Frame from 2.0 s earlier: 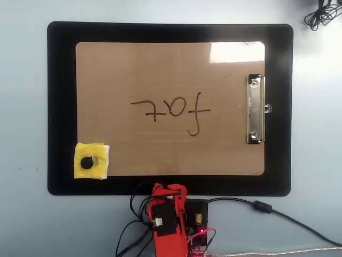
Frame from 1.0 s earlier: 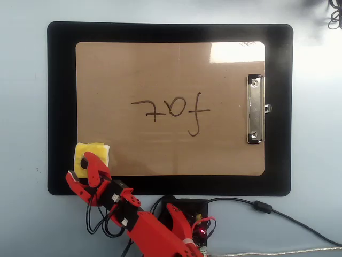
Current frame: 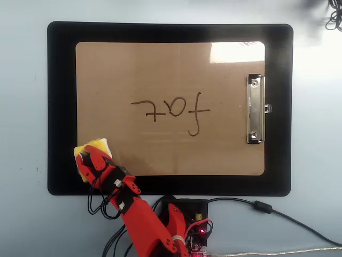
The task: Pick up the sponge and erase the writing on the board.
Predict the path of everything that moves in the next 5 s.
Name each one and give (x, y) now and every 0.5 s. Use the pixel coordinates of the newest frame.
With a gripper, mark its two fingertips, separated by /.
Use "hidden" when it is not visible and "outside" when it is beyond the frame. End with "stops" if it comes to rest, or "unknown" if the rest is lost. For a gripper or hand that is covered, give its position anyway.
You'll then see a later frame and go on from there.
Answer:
yellow sponge with black knob: (94, 160) (158, 146) (198, 139) (207, 121) (210, 109) (200, 129) (199, 122) (197, 103) (183, 122) (191, 133) (197, 124)
red robot gripper: (80, 154)/(86, 147) (152, 135)/(159, 134) (199, 125)/(206, 127) (210, 107)/(216, 109) (213, 94)/(219, 97) (202, 115)/(208, 117) (199, 108)/(206, 110) (198, 89)/(205, 91) (184, 108)/(190, 110) (192, 120)/(198, 122) (198, 110)/(205, 112)

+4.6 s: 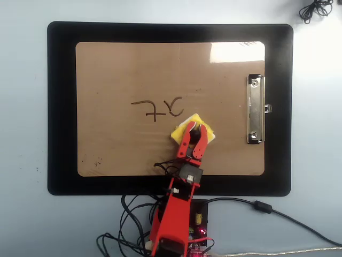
yellow sponge with black knob: (193, 135) (198, 121) (175, 102) (172, 109) (176, 117) (174, 132) (162, 134) (159, 140) (170, 138) (163, 128) (150, 117)
red robot gripper: (195, 122)/(201, 124) (199, 107)/(206, 109) (174, 88)/(180, 89) (170, 94)/(177, 95) (173, 102)/(181, 102) (170, 118)/(178, 119) (157, 122)/(164, 121) (155, 128)/(161, 127) (168, 125)/(175, 125) (160, 116)/(166, 116) (145, 105)/(151, 104)

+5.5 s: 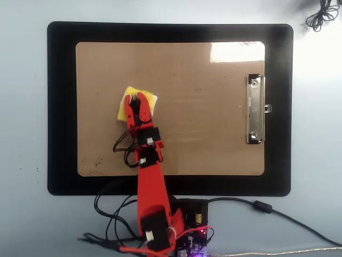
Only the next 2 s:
yellow sponge with black knob: (137, 105) (114, 120) (91, 134) (85, 148) (99, 159)
red robot gripper: (130, 95)/(137, 93) (104, 110)/(111, 106) (79, 126)/(85, 120) (67, 141)/(76, 132) (75, 152)/(88, 140)

